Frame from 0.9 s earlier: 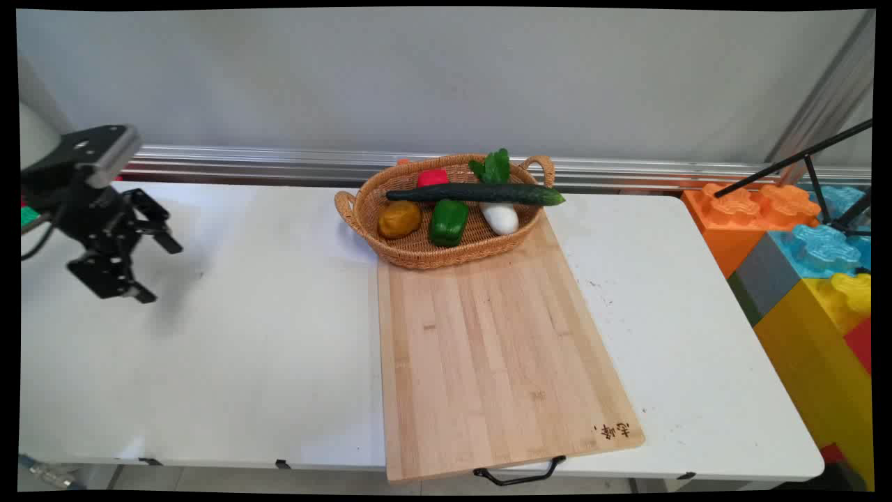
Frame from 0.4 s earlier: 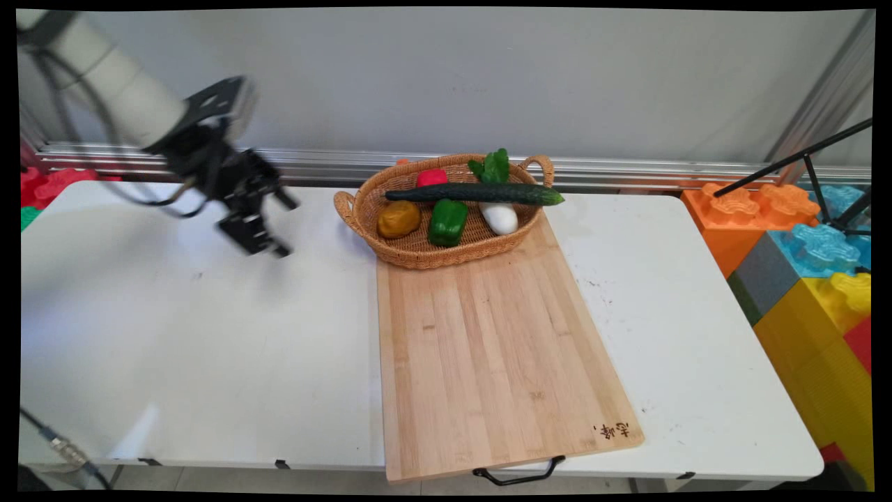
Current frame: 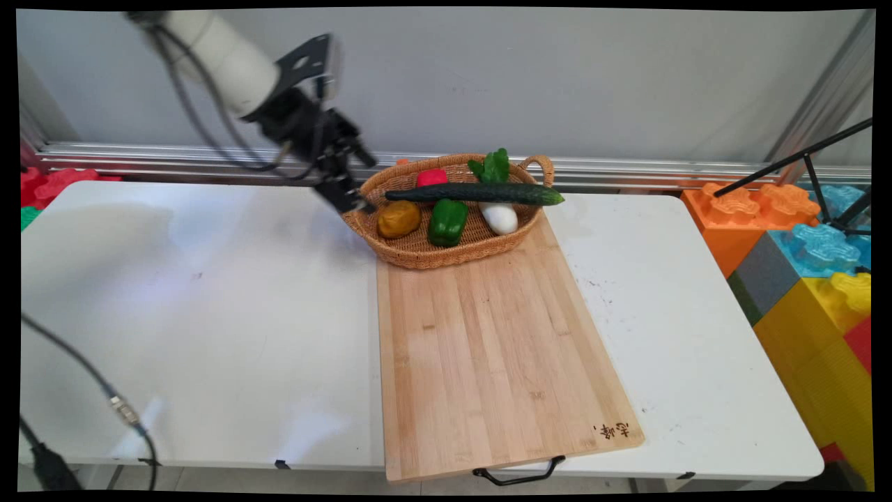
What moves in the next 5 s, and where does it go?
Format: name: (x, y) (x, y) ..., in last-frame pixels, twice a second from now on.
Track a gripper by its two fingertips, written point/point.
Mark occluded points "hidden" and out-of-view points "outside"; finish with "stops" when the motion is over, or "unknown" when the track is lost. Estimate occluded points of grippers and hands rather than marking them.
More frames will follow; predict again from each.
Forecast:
long green cucumber: (478, 194) (478, 194) (478, 194) (478, 194) (477, 194) (474, 189) (485, 172) (491, 180) (485, 229) (481, 275) (483, 288)
black robot gripper: (372, 209)/(375, 163) (439, 184)/(436, 137) (459, 201)/(459, 160) (468, 209)/(469, 174) (466, 207)/(469, 184) (462, 202)/(465, 182) (471, 187)/(472, 165) (479, 196)/(478, 172) (480, 245)/(476, 221) (480, 288)/(474, 267) (483, 302)/(477, 280)

